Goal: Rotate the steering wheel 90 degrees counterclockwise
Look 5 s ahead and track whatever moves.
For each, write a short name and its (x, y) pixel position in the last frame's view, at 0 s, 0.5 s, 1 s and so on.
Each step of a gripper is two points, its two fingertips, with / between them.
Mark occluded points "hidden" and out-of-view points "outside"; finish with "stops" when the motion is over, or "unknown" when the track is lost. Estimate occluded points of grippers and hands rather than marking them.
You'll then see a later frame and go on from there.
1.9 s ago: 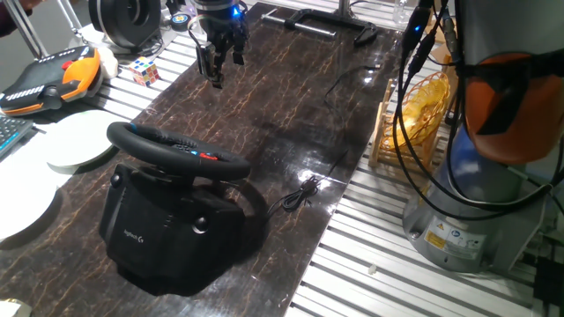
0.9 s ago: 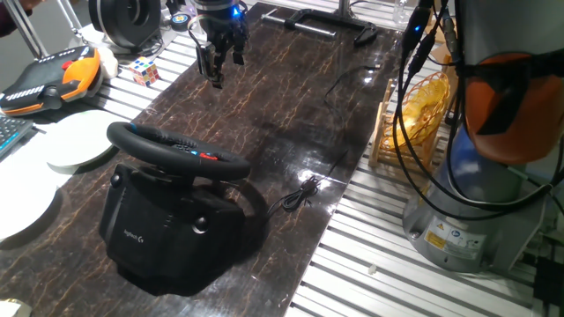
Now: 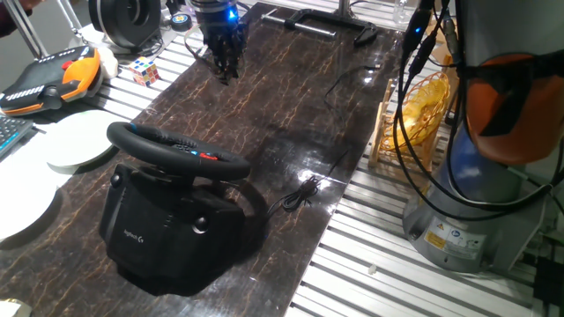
gripper: (226, 82)/(232, 77) (229, 80)/(229, 80) (229, 84)/(229, 84) (228, 94)/(228, 94) (225, 97)/(225, 97) (220, 99)/(220, 99) (219, 100)/(219, 100) stops

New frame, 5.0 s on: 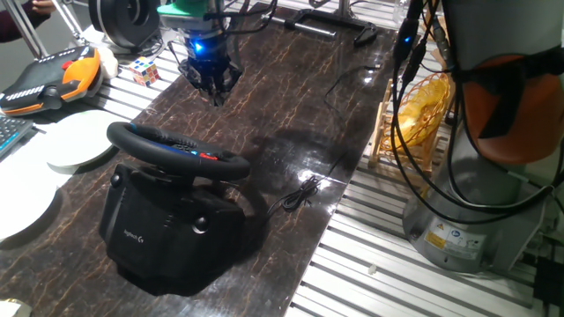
gripper: (217, 103)/(217, 103) (216, 103)/(216, 103) (216, 104)/(216, 104) (213, 113)/(213, 113) (210, 119)/(210, 119) (210, 119)/(210, 119) (206, 121)/(206, 121) (196, 128)/(196, 128) (192, 129)/(194, 131) (189, 129)/(191, 131) (185, 127)/(189, 133)

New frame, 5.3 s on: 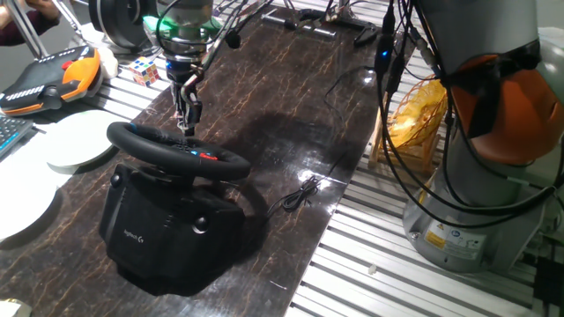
gripper: (184, 127)/(187, 133) (182, 126)/(185, 135) (180, 127)/(182, 137) (177, 131)/(179, 141) (176, 134)/(178, 143) (176, 136)/(178, 145) (176, 138)/(178, 145) (176, 138)/(178, 144) (174, 137)/(177, 144) (170, 139)/(174, 146) (168, 139)/(175, 146)

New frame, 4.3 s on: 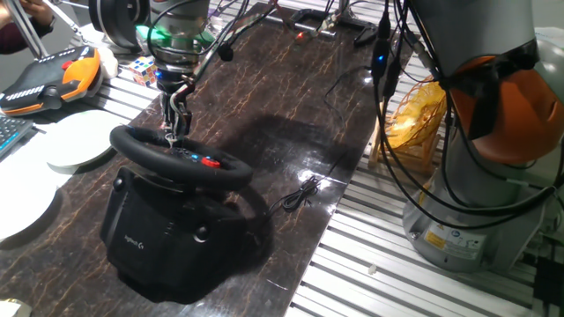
gripper: (171, 139)/(175, 146) (169, 139)/(175, 146) (168, 139)/(175, 146) (169, 138)/(175, 145) (169, 138)/(176, 145) (168, 138)/(176, 145) (167, 138)/(176, 144) (161, 137)/(171, 143) (153, 136)/(165, 142) (147, 136)/(159, 142) (141, 136)/(154, 142)

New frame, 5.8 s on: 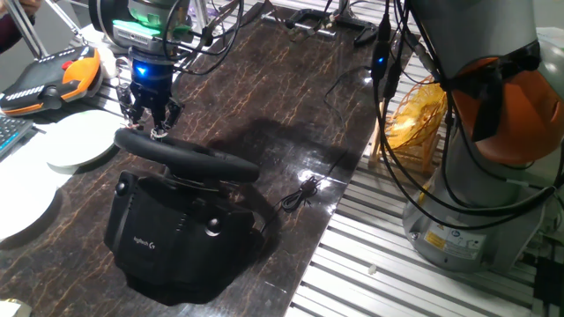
gripper: (139, 136)/(152, 141) (138, 136)/(153, 141) (138, 136)/(153, 141) (139, 136)/(153, 141) (131, 138)/(145, 143) (122, 139)/(137, 143) (116, 137)/(131, 140) (111, 136)/(126, 138) (110, 137)/(125, 139) stops

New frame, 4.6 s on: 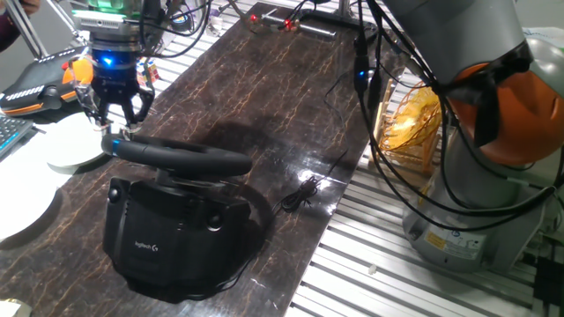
gripper: (108, 137)/(124, 139) (107, 138)/(122, 139) (107, 137)/(123, 138) (108, 135)/(123, 136) (103, 135)/(125, 138) (95, 135)/(130, 139) (103, 139)/(126, 143) (106, 142)/(124, 146) stops

